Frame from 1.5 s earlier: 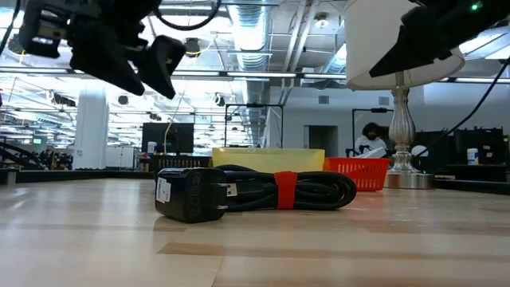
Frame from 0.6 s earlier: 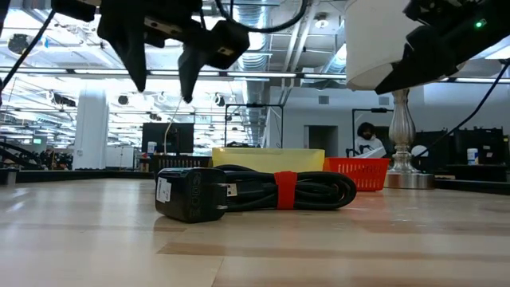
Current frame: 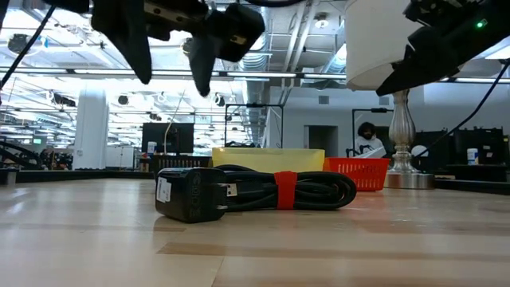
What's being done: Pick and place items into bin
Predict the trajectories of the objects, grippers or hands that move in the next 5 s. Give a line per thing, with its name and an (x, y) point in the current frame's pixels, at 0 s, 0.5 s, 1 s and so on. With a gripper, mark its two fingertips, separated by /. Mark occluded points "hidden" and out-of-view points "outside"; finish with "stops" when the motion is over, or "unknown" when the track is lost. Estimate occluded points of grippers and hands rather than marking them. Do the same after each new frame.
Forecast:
robot's left gripper: (206, 92)/(155, 83) (223, 103)/(172, 93) (224, 117)/(179, 109) (218, 118)/(174, 107) (238, 103)/(191, 91) (239, 114)/(179, 101) (231, 157)/(161, 148) (220, 187)/(142, 179) (228, 186)/(157, 178) (221, 207)/(146, 199) (209, 204)/(164, 199)
robot's right gripper: (377, 94)/(384, 92) (377, 95)/(384, 94) (377, 95)/(384, 94) (378, 96)/(384, 94) (379, 98)/(384, 96) (380, 99)/(384, 97) (382, 101)/(385, 99) stops

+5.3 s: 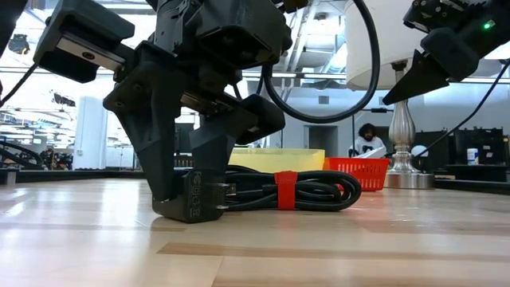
black USB wall charger: (189, 195) (171, 177) (147, 149) (131, 122) (166, 108) (190, 104) (196, 118) (189, 133) (187, 134) (192, 135) (186, 148)
robot's left gripper: (205, 204)/(167, 199) (188, 197)/(150, 190) (155, 152)/(119, 141) (131, 129)/(102, 117) (166, 113)/(147, 107) (190, 109)/(180, 107) (196, 122)/(191, 119) (188, 139)/(183, 136) (188, 139)/(182, 135) (190, 140)/(187, 137) (186, 153)/(183, 151)
robot's right gripper: (384, 103)/(386, 101) (383, 102)/(386, 101) (381, 101)/(384, 100) (379, 99)/(383, 99) (373, 103)/(379, 102) (371, 103)/(378, 101) (367, 98)/(375, 99) (369, 95)/(376, 97) stops

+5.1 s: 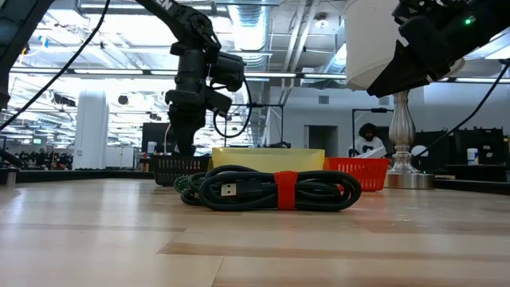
robot's left gripper: (184, 155)/(181, 153) (186, 155)/(182, 155) (187, 155)/(182, 155) (193, 128)/(194, 118) (199, 49)/(202, 36) (164, 42)/(163, 24) (154, 67)/(152, 50) (155, 71)/(154, 55) (153, 73)/(153, 57) (151, 77)/(154, 57) (150, 79)/(153, 59)
robot's right gripper: (368, 94)/(374, 96) (368, 94)/(374, 96) (368, 94)/(374, 96) (368, 94)/(374, 96) (348, 60)/(357, 73) (333, 25)/(343, 47) (325, 5)/(330, 33) (318, 46)/(316, 58) (311, 97)/(302, 102) (309, 159)/(295, 148) (293, 153)/(285, 146)

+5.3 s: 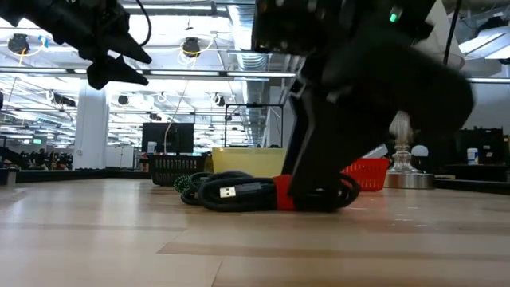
black cable with red strap: (278, 193) (273, 169) (269, 146) (264, 133) (260, 120) hidden hidden hidden hidden hidden hidden
robot's left gripper: (148, 82)/(151, 63) (146, 84)/(149, 65) (146, 85)/(149, 66) (145, 85)/(148, 66) (145, 86)/(147, 67) (145, 86)/(147, 67) (142, 89)/(145, 71) (142, 89)/(145, 71) (141, 91)/(143, 73) stops
robot's right gripper: (296, 198)/(288, 183) (293, 210)/(289, 197) (275, 162)/(274, 158) (253, 98)/(252, 95) (259, 121)/(260, 118) (263, 128)/(265, 125) (262, 129)/(265, 124) (262, 129)/(265, 124) (258, 125)/(261, 121) (253, 114)/(254, 112) (253, 95)/(254, 96)

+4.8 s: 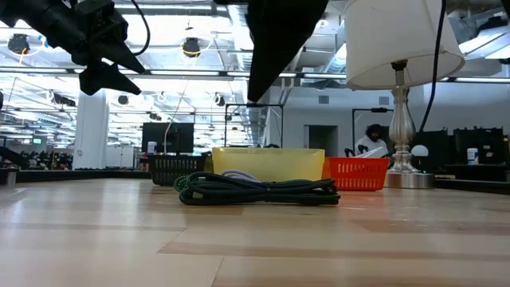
thin black cable bundle: (259, 190) (259, 190) (259, 190) (259, 190) (259, 190) (260, 190) (261, 187) (263, 182) (261, 159) (256, 122) (256, 108)
robot's right gripper: (252, 101)/(253, 101) (256, 91)/(258, 93) (273, 138)/(274, 137) (298, 173)/(297, 169) (298, 180)/(296, 176) (297, 181)/(295, 177) (308, 204)/(306, 198) (316, 206)/(315, 204) (302, 166)/(301, 166) (278, 117)/(278, 117) (272, 111)/(272, 111)

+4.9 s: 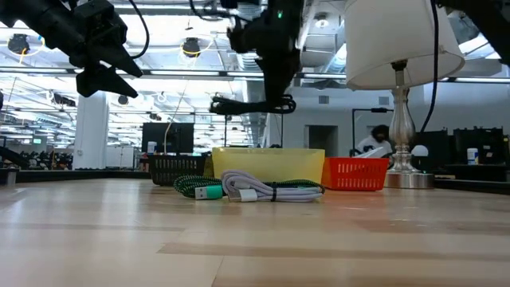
thin black cable bundle: (253, 105) (272, 120) (269, 150) hidden hidden hidden hidden hidden hidden hidden hidden
white cable bundle: (270, 188) (270, 188) (270, 188) (270, 188) (270, 188) (270, 188) (268, 189) (267, 188) (269, 188) (279, 185) (284, 183)
robot's right gripper: (269, 107)/(269, 107) (275, 117)/(278, 117) (266, 119)/(269, 119) (260, 109)/(263, 110) (243, 79)/(245, 83) (253, 152)/(256, 152) (254, 191)/(255, 184) (263, 183)/(263, 177) (229, 173)/(233, 168) (235, 190)/(237, 184) (238, 199)/(240, 194)

